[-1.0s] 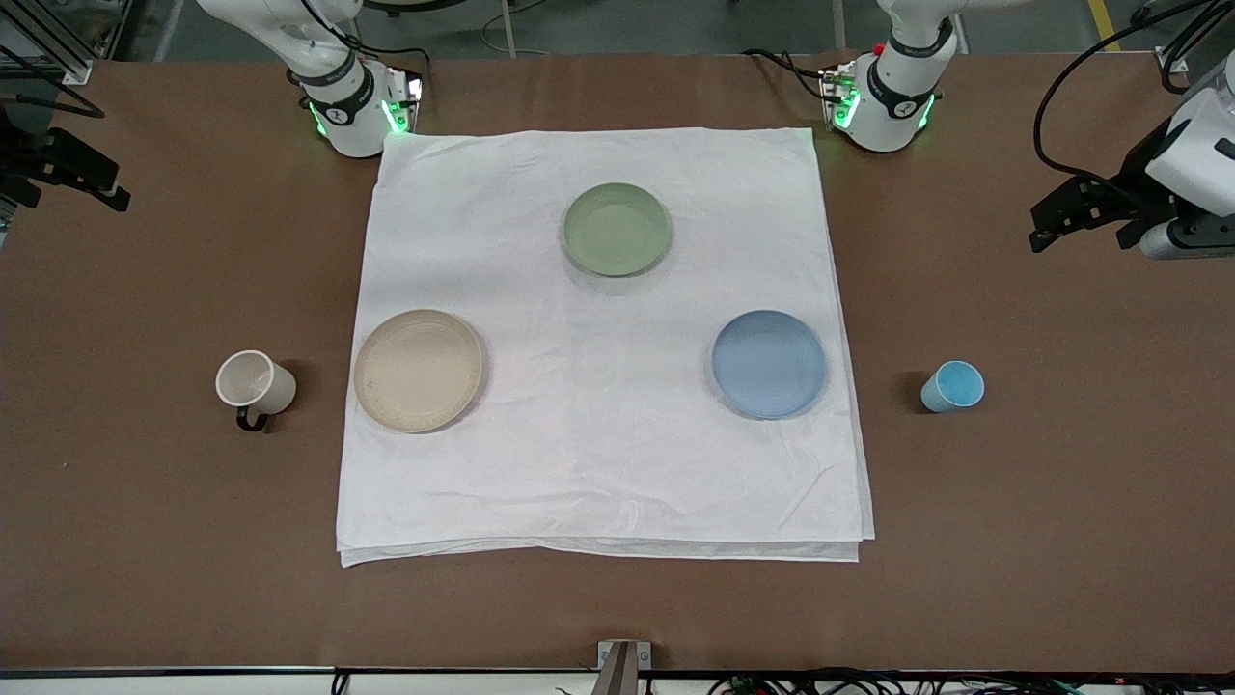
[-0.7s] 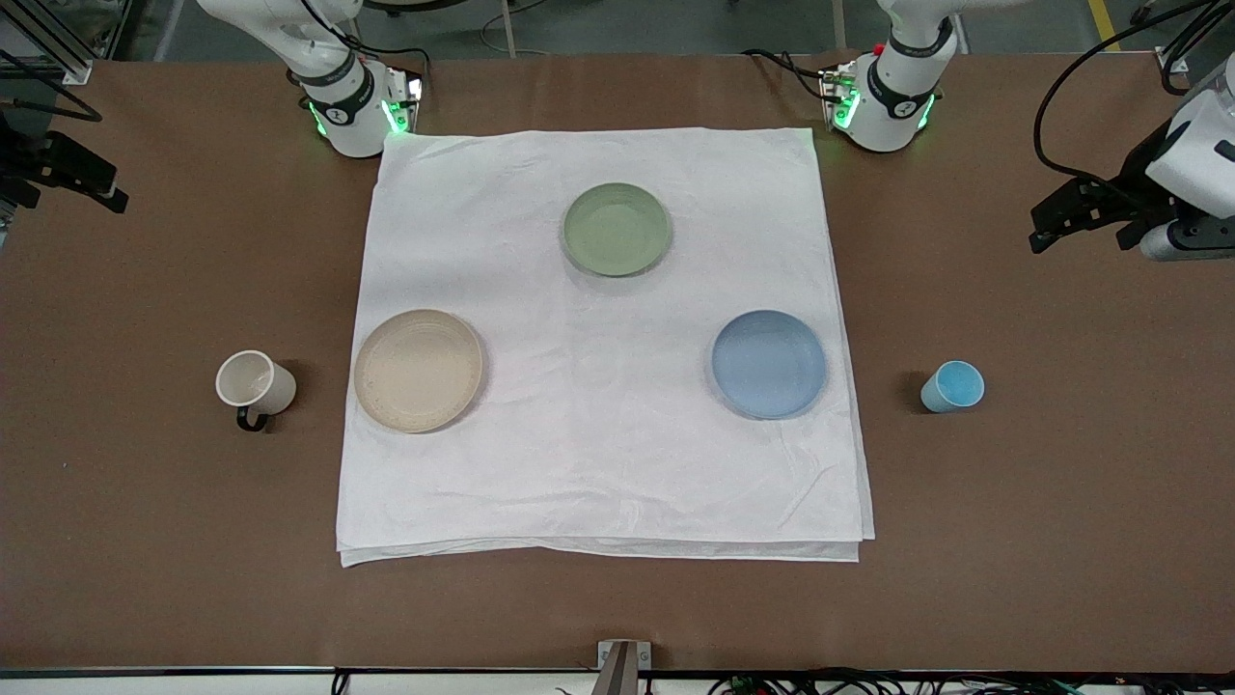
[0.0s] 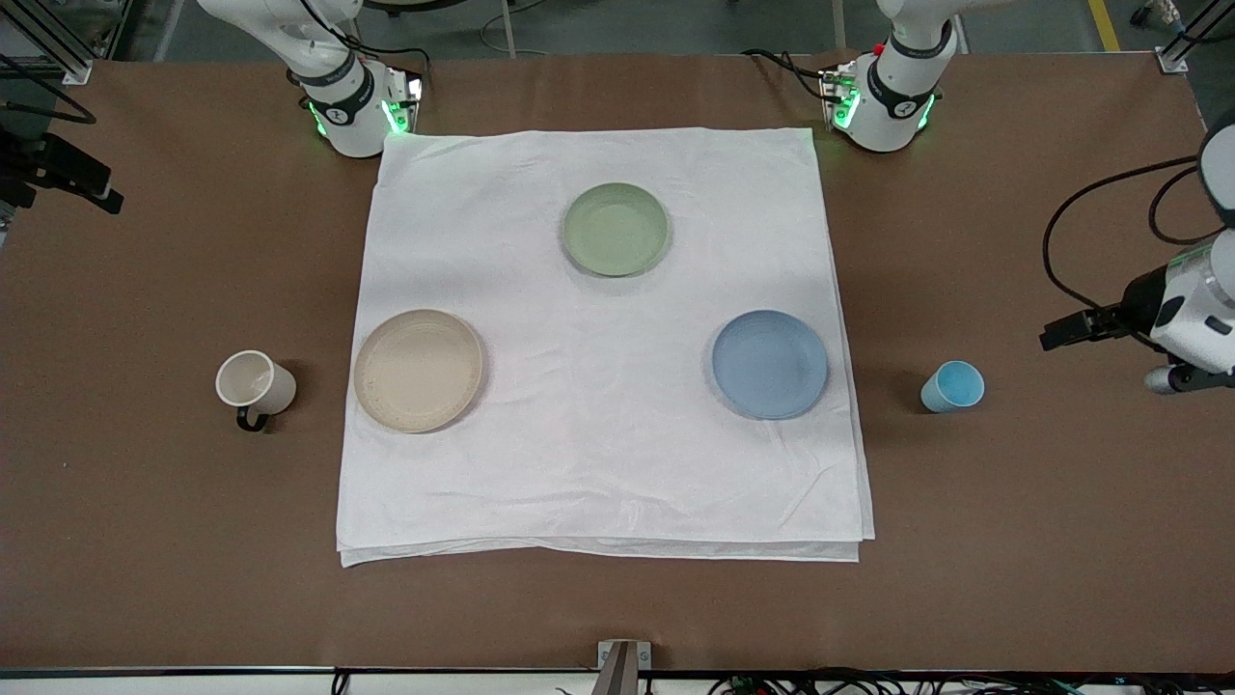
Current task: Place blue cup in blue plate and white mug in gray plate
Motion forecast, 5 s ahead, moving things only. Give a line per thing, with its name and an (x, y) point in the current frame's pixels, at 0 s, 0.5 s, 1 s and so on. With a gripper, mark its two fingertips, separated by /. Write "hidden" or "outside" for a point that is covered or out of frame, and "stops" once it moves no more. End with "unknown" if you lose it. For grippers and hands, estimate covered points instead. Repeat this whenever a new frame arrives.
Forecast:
blue cup: (953, 386) (953, 386) (953, 386) (935, 384) (898, 377) (842, 366) (785, 355) stops
white mug with black handle: (255, 386) (255, 386) (255, 386) (255, 386) (255, 386) (255, 386) (255, 386) (258, 382) (263, 378) (276, 370) (350, 351)
robot's left gripper: (1047, 340)/(1111, 330) (987, 380)/(1037, 370) (963, 387)/(994, 381) (969, 386)/(970, 385) (891, 368)/(892, 368) (803, 347)/(805, 347) (784, 351)/(802, 346) (827, 368)/(883, 350) (991, 332)/(1065, 320) (1058, 258)/(1141, 250) (1046, 222)/(1127, 215)
robot's right gripper: (36, 201)/(116, 205) (37, 201)/(117, 206) (36, 200)/(117, 205) (58, 251)/(134, 257) (96, 332)/(160, 340) (170, 387)/(223, 394) (205, 411)/(253, 418) (225, 410)/(266, 416) (246, 413)/(256, 414) (265, 404)/(276, 405) (349, 382)/(360, 383)

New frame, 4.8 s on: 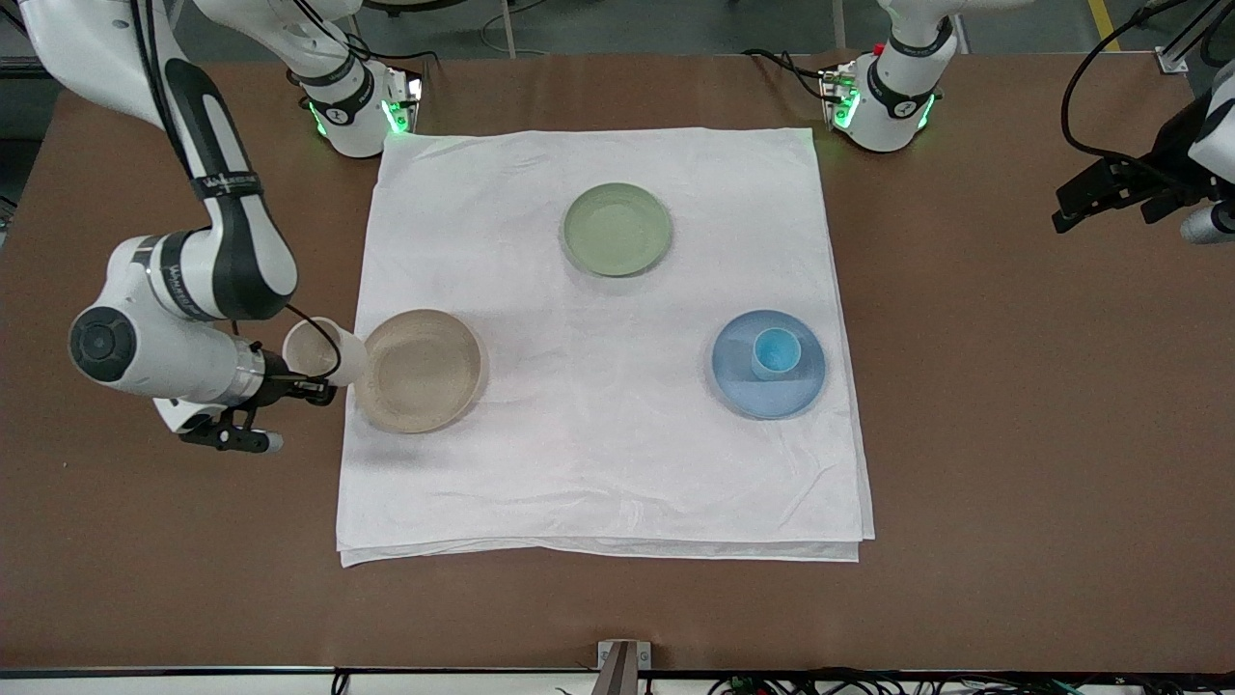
white mug with black handle: (322, 355) (403, 344) stops
robot's right gripper: (316, 390)/(327, 391) (390, 372)/(401, 374) (393, 379)/(403, 381) (387, 380)/(412, 384) (318, 369)/(372, 380) (217, 365)/(278, 368) (144, 328)/(209, 332) (102, 316)/(170, 323) (128, 308)/(197, 310) (118, 278)/(188, 280) (96, 244)/(169, 246)

